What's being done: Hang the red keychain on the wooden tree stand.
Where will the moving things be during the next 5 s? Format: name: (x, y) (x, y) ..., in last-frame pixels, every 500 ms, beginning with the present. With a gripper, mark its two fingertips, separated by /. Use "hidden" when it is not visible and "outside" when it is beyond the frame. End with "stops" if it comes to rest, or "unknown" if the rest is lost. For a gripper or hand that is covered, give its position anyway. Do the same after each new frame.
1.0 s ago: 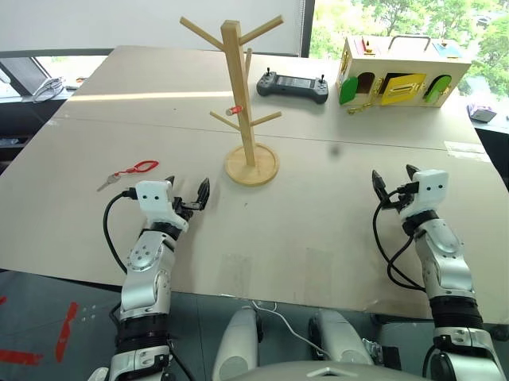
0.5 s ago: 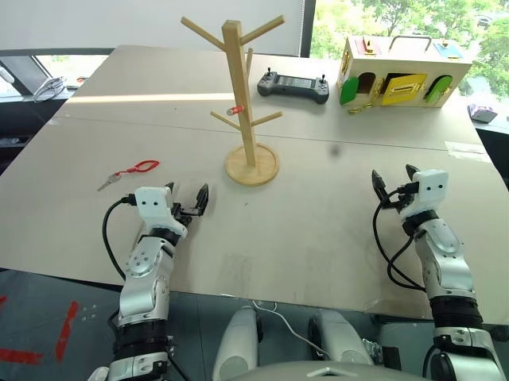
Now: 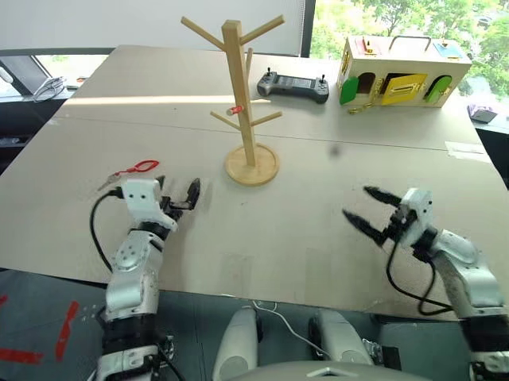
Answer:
red keychain with key: (132, 171) (132, 171) (132, 171) (132, 171) (132, 171) (132, 171) (132, 171) (138, 164) (164, 160) (229, 137) (234, 128)
left gripper: (164, 175)/(198, 178) (122, 164)/(156, 170) (108, 155)/(140, 164) (114, 169)/(145, 177) (116, 169)/(147, 177) (119, 166)/(151, 173) (122, 165)/(154, 171) (137, 167)/(141, 170) (162, 163)/(165, 166) (225, 145)/(230, 148) (231, 137)/(236, 140)
right gripper: (343, 210)/(363, 187) (337, 214)/(352, 182) (336, 213)/(351, 182) (338, 208)/(354, 178) (339, 202)/(357, 173) (343, 197)/(362, 169) (344, 195)/(363, 167) (344, 194)/(364, 167) (352, 181)/(375, 155) (369, 180)/(378, 144) (368, 177)/(376, 141)

